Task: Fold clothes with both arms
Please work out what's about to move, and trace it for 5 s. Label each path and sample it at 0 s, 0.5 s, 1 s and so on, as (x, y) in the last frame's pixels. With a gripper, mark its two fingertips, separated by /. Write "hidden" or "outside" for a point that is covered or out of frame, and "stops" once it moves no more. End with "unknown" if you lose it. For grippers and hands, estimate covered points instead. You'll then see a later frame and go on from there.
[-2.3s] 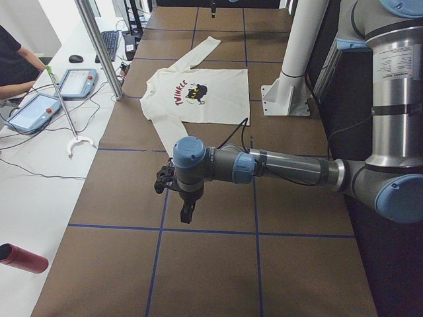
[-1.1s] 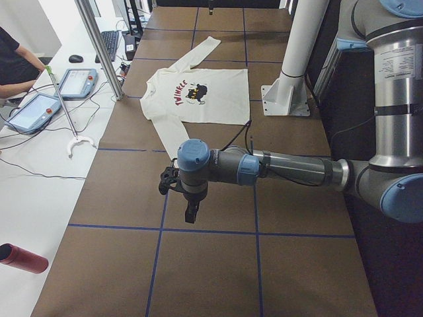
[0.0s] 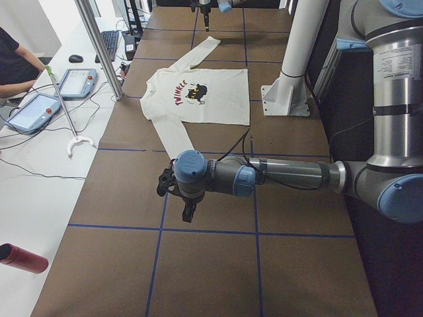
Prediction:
robot's left gripper: (190, 216)/(198, 193) (190, 216)/(198, 193) (191, 216)/(198, 193) (191, 215)/(198, 193) (191, 215)/(198, 192) (191, 214)/(198, 192) (190, 213)/(198, 191) (190, 210)/(198, 188) (189, 208)/(197, 186) (186, 202)/(196, 180) (190, 189)/(196, 168)
robot's right gripper: (208, 32)/(208, 27) (208, 38)/(208, 32) (208, 39)/(208, 33) (209, 40)/(209, 34) (209, 41)/(209, 36) (211, 41)/(211, 38) (207, 38)/(207, 38) (195, 45)/(195, 45) (180, 77)/(180, 77) (186, 111)/(188, 108) (187, 100)/(193, 96)

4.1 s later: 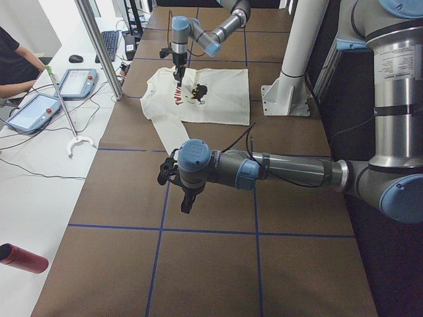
robot's left gripper: (189, 207)/(197, 185) (186, 198)/(196, 177) (190, 189)/(195, 169) (189, 191)/(192, 175) (190, 190)/(192, 177) (190, 184)/(191, 178) (191, 163)/(191, 163) (192, 114)/(192, 114) (202, 67)/(202, 67) (207, 62)/(207, 61) (202, 68)/(200, 57)
robot's right gripper: (180, 87)/(180, 87) (186, 113)/(190, 109) (188, 92)/(195, 89) (195, 64)/(201, 62) (197, 58)/(203, 56) (197, 58)/(203, 56) (198, 55)/(203, 54) (201, 40)/(205, 38) (203, 28)/(205, 26) (203, 25)/(205, 23) (207, 33)/(209, 30)

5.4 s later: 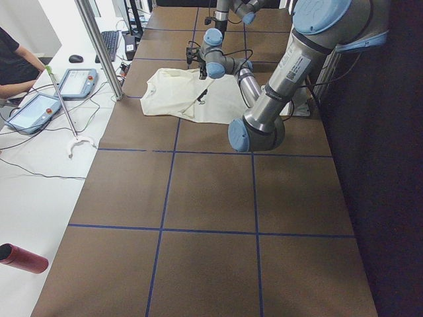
robot's left gripper: (201, 79)/(200, 68) (208, 90)/(208, 80) (208, 96)/(208, 85) (208, 97)/(207, 86) (208, 96)/(207, 85) (217, 101)/(216, 91) (236, 118)/(234, 109) (243, 124)/(240, 116) (247, 128)/(245, 121) (248, 128)/(247, 122) (248, 125)/(248, 124)
robot's right gripper: (217, 51)/(220, 48) (238, 71)/(242, 67) (243, 72)/(247, 69) (244, 73)/(248, 69) (247, 72)/(247, 72) stops

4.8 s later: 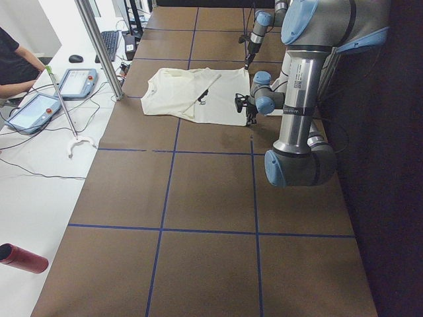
cream long-sleeve shirt: (197, 95) (200, 94) (203, 94) (197, 95) (192, 97) (187, 97) (184, 97) (183, 97) stops
robot's left gripper: (248, 125)/(248, 125) (250, 119)/(250, 119) (257, 107)/(257, 107) (252, 99)/(252, 98) (220, 106)/(220, 106) (189, 111)/(189, 111) (172, 116)/(172, 115) (165, 118)/(165, 117) (163, 120)/(163, 120) (163, 122)/(162, 117) (162, 115)/(162, 108)
robot's right gripper: (246, 70)/(246, 70) (246, 68)/(246, 68) (249, 61)/(249, 61) (242, 57)/(242, 57) (216, 60)/(216, 60) (192, 60)/(192, 60) (176, 63)/(177, 63) (173, 64)/(173, 64) (173, 65)/(173, 65) (171, 67)/(174, 65) (186, 65)/(189, 62)

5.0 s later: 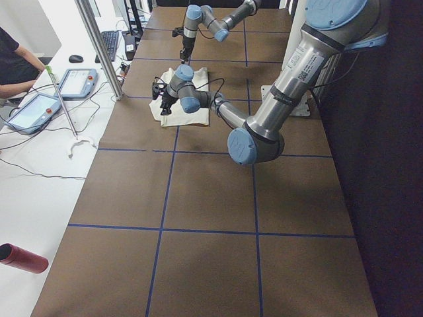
cream long-sleeve shirt: (181, 98) (181, 98) (181, 98) (182, 98) (186, 96) (192, 94) (207, 88) (222, 82) (228, 80) stops
robot's left gripper: (162, 115)/(162, 108) (160, 114)/(159, 108) (159, 115)/(159, 108) (159, 114)/(158, 107) (159, 114)/(158, 107) (160, 113)/(159, 106) (164, 107)/(163, 99) (189, 99)/(187, 90) (218, 104)/(214, 96) (229, 108)/(224, 100) (227, 108)/(222, 100)
robot's right gripper: (184, 65)/(187, 62) (201, 68)/(206, 65) (202, 70)/(206, 67) (203, 71)/(206, 68) (205, 70)/(205, 70) (222, 59)/(222, 59) (262, 55)/(262, 55) (259, 57)/(262, 53) (234, 52)/(240, 49) (229, 52)/(235, 49) (228, 52)/(234, 48)

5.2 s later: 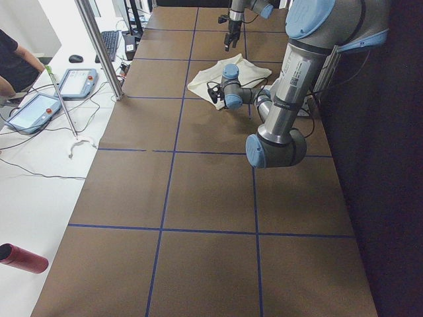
cream long-sleeve shirt: (228, 80) (228, 80) (219, 84) (204, 92) (189, 99) stops
robot's left gripper: (226, 108)/(222, 101) (224, 107)/(222, 104) (214, 106)/(214, 106) (172, 105)/(172, 105) (157, 101)/(156, 98) (174, 103)/(171, 91) stops
robot's right gripper: (227, 52)/(234, 48) (227, 52)/(234, 48) (227, 52)/(233, 49) (227, 53)/(233, 50) (223, 61)/(230, 57) (217, 78)/(222, 73) (220, 88)/(221, 79) (223, 87)/(222, 77) (226, 77)/(224, 68) (225, 81)/(226, 72) (226, 85)/(231, 79)

